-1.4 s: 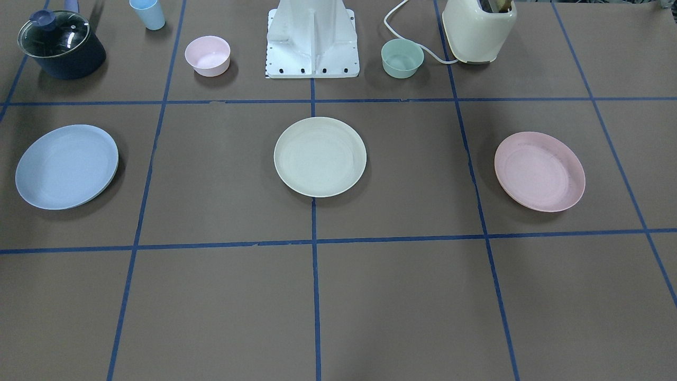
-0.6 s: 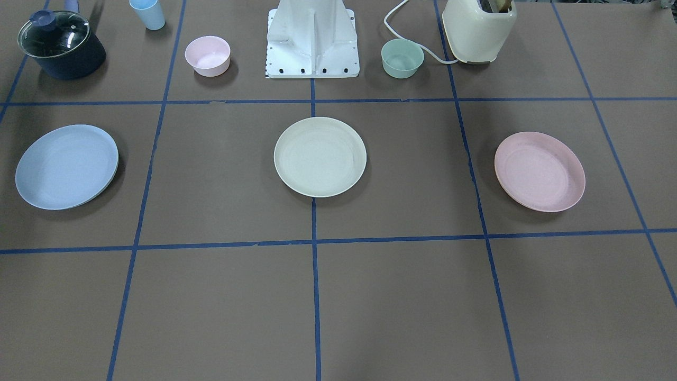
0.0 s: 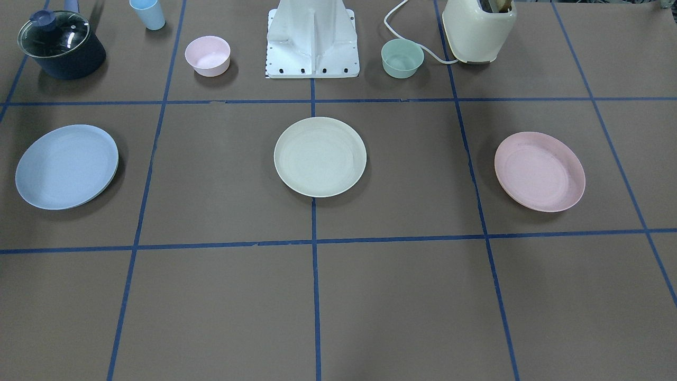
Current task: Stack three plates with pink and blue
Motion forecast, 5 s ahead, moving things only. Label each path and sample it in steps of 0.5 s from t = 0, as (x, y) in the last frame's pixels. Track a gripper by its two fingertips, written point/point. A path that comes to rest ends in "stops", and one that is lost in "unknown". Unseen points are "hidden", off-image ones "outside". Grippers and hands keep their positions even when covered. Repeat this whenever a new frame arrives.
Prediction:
pink plate: (540, 171) (540, 171) (540, 171) (540, 171) (540, 171) (540, 171) (540, 171) (532, 171) (496, 168) (438, 163) (357, 146)
robot's left gripper: outside outside outside outside/(638, 151) (643, 171)/(608, 161) (614, 176)/(582, 166) (595, 179)/(569, 171) (578, 179)/(576, 178) (555, 171)/(554, 170) (489, 165)/(488, 164) (395, 143)/(394, 143)

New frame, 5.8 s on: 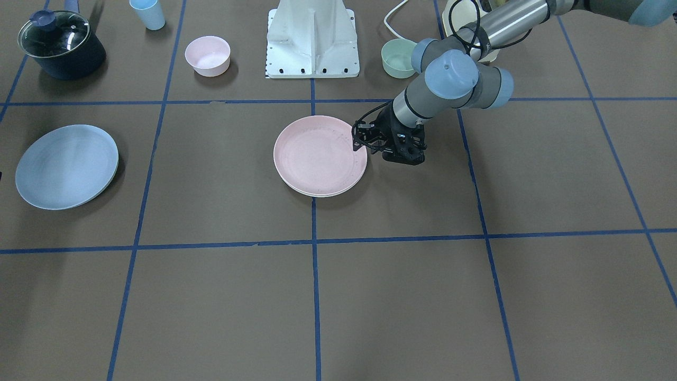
blue plate: (67, 166) (67, 166) (67, 166) (71, 168) (75, 169) (104, 168) (151, 167) (214, 158) (285, 146) (325, 141) (323, 147)
robot's left gripper: (367, 151)/(356, 150) (385, 154)/(353, 148) (387, 155)/(355, 149) (387, 156)/(355, 149) (388, 155)/(356, 149) (388, 155)/(355, 148) (389, 155)/(356, 149) (404, 164)/(371, 159) (447, 173)/(414, 166) (453, 173)/(421, 166) (453, 173)/(421, 166)
robot's right gripper: (1, 179)/outside (33, 180)/outside (29, 171)/outside (36, 177)/(11, 182) (38, 180)/(31, 182) (48, 175)/(44, 176) (91, 167)/(89, 168) (214, 155)/(212, 155) (284, 138)/(282, 138) (286, 137)/(284, 137) (281, 144)/(279, 144)

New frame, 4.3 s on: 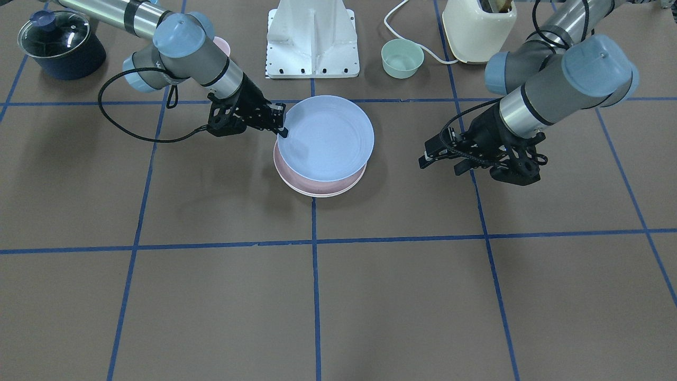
blue plate: (326, 139) (324, 144) (322, 150) stops
robot's left gripper: (453, 173)/(420, 166) (454, 173)/(421, 166) (454, 173)/(421, 167) (469, 177)/(437, 170) (554, 186)/(520, 174) (664, 191)/(623, 175) outside outside outside outside outside
robot's right gripper: (288, 135)/(286, 136) (283, 140)/(282, 141) (280, 147)/(271, 148) (230, 159)/(202, 158) (112, 191)/(78, 193) outside outside outside outside outside outside

